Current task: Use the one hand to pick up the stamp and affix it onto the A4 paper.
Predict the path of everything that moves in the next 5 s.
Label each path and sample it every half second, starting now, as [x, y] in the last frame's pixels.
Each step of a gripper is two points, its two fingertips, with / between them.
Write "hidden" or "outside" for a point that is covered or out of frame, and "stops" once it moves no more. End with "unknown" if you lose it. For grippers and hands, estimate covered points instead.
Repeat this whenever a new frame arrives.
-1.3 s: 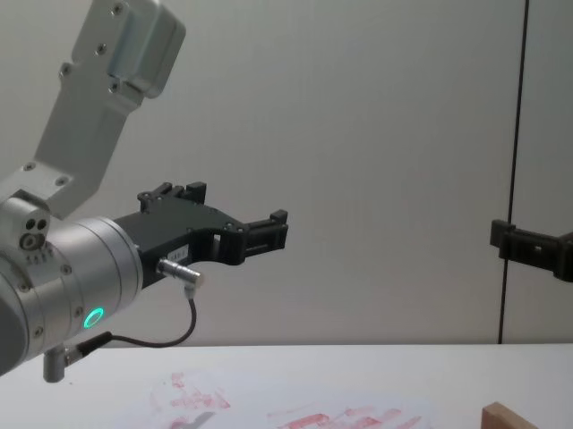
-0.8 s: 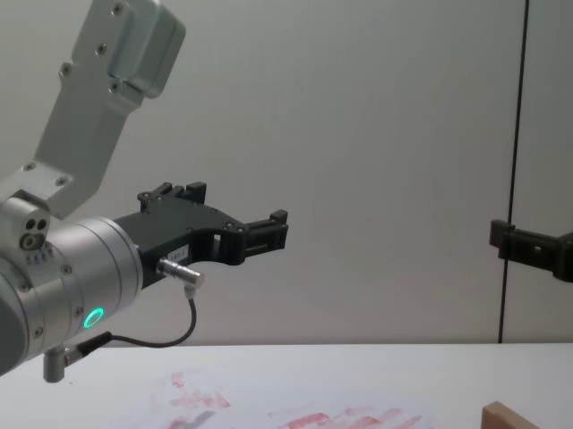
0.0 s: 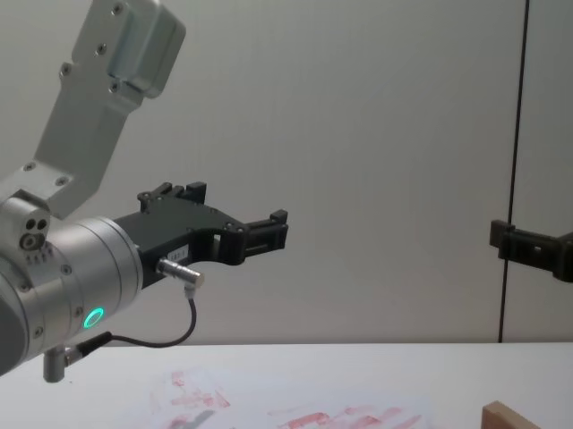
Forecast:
wooden block stamp: [509, 427] [509, 427] [509, 427] [509, 427] [509, 427] [509, 427] [509, 427] [509, 427] [495, 389] [410, 326] [349, 389]
right gripper: [498, 231]/[571, 212] [519, 248]/[571, 226] [517, 298]/[571, 274] [509, 351]/[571, 324] [487, 402]/[566, 371] [477, 423]/[552, 391] [478, 427]/[535, 404] [492, 426]/[518, 414] [481, 383]/[507, 371] [398, 320]/[424, 309] [338, 382]/[363, 370]

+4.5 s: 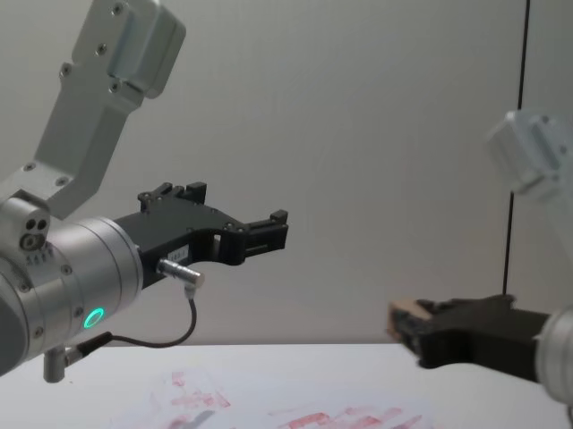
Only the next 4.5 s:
wooden block stamp: [410, 326] [349, 389] [335, 427] [337, 421] [340, 415] [369, 352] [437, 348] [474, 383] [496, 414] [506, 426]
right gripper: [398, 320]/[424, 309] [338, 382]/[363, 370] [323, 426]/[348, 414] [326, 417]/[351, 405] [328, 408]/[354, 397] [358, 342]/[383, 333] [425, 338]/[450, 329] [459, 374]/[485, 365] [482, 408]/[507, 398] [483, 426]/[524, 410]

